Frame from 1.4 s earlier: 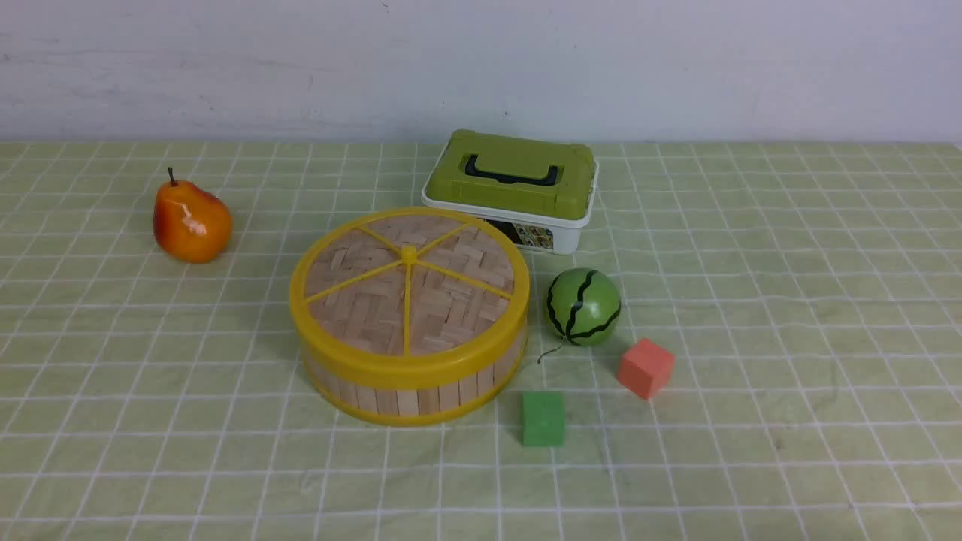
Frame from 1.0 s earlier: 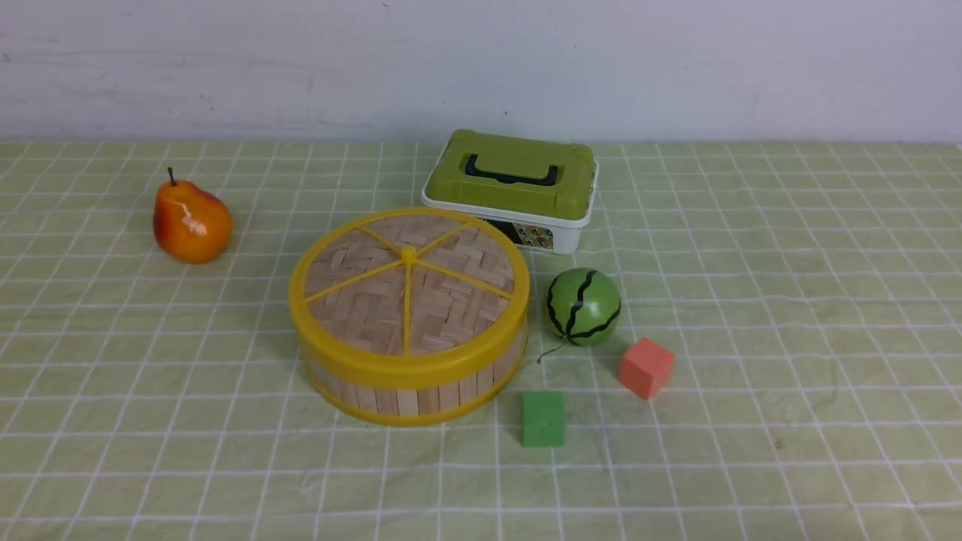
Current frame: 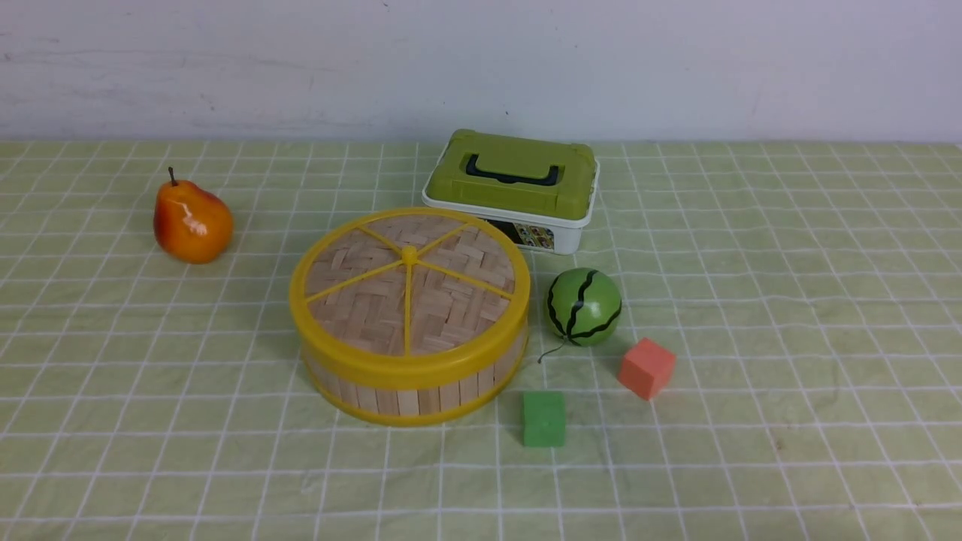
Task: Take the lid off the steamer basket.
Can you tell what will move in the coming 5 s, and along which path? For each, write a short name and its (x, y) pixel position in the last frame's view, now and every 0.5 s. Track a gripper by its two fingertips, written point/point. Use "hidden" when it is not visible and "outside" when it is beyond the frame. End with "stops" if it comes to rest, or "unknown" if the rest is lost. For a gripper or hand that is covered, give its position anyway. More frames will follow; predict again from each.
robot's left gripper: outside outside outside outside (149, 170)/(149, 170) (413, 193)/(413, 193) (436, 211)/(474, 220) (409, 223)/(450, 233) (394, 241)/(435, 247) (412, 245)/(426, 247) (416, 224)/(416, 224)

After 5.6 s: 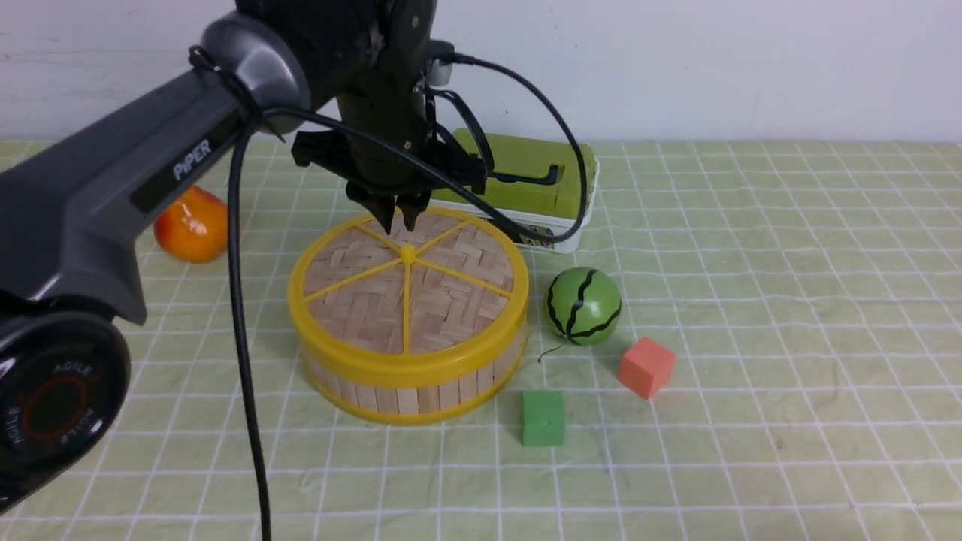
yellow-rimmed woven bamboo steamer lid: (409, 292) (409, 292) (409, 292) (340, 132) (180, 264) (97, 362) (123, 371) stops
robot's left gripper: (404, 209)/(422, 211) (400, 252)/(438, 258) (412, 252)/(425, 254) (350, 90)/(367, 92) (47, 128)/(68, 127) (115, 330)/(130, 326) (110, 208)/(158, 197) outside outside outside outside

